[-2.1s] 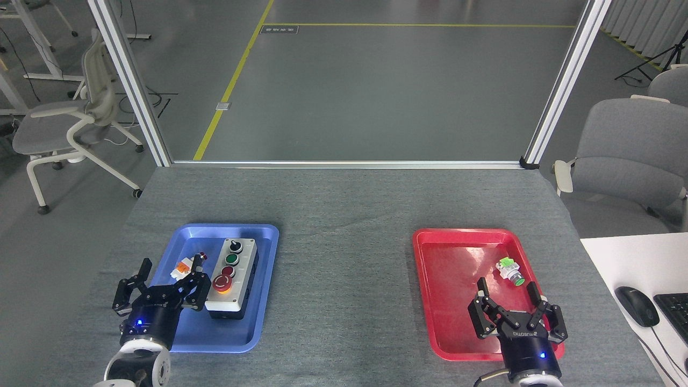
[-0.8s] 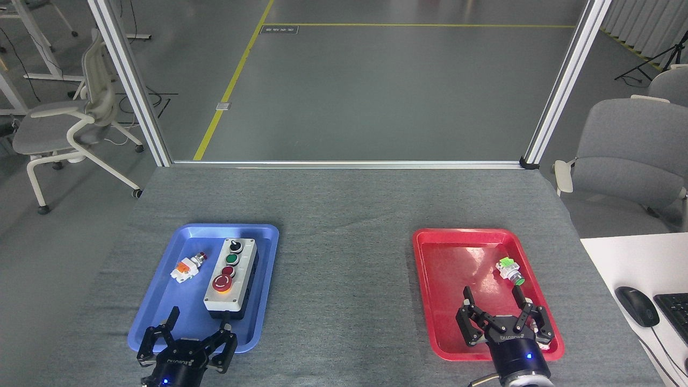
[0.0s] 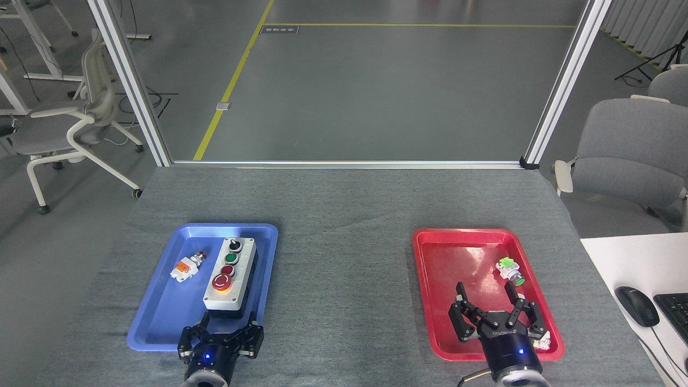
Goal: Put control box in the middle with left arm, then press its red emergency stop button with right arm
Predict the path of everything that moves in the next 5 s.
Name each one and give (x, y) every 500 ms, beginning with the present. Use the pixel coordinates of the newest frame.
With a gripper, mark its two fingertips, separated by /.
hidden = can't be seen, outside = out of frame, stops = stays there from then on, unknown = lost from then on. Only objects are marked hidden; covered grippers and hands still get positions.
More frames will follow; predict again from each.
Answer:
grey control box with buttons: (230, 276) (229, 276) (229, 276) (230, 274) (233, 264) (235, 251) (277, 245) (350, 281) (357, 284) (354, 285) (346, 285)
robot's left gripper: (206, 316)/(248, 314) (195, 303)/(236, 298) (196, 298)/(236, 292) (203, 292)/(242, 285) (217, 280)/(239, 277) (232, 262)/(232, 262) (270, 256)/(270, 256) (343, 294)/(343, 294) (345, 298)/(353, 301) (326, 294)/(362, 309) (303, 288)/(339, 303)
robot's right gripper: (505, 283)/(461, 284) (499, 285)/(455, 286) (496, 285)/(452, 287) (496, 285)/(452, 286) (493, 285)/(449, 287) (494, 285)/(450, 287) (495, 284)/(451, 286) (497, 283)/(453, 284) (494, 283)/(449, 285) (489, 283)/(445, 284) (484, 277)/(446, 277)

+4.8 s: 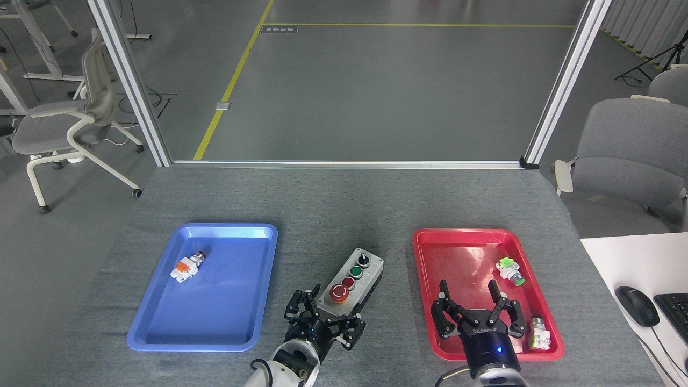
robot's left gripper: (319, 287)/(355, 303) (288, 295)/(324, 310) (227, 293)/(266, 302) (144, 259)/(184, 252) (128, 254)/(169, 241) (145, 263)/(184, 254) (145, 263)/(185, 254) (157, 274)/(197, 267) (173, 283)/(213, 276) stops
robot's right gripper: (486, 281)/(445, 282) (483, 275)/(446, 275) (453, 272)/(448, 272) (407, 267)/(407, 267) (343, 262)/(343, 262) (320, 279)/(320, 279) (321, 277)/(321, 277) (321, 288)/(321, 288) (341, 249)/(341, 249) (434, 239)/(396, 239) (507, 267)/(467, 264)

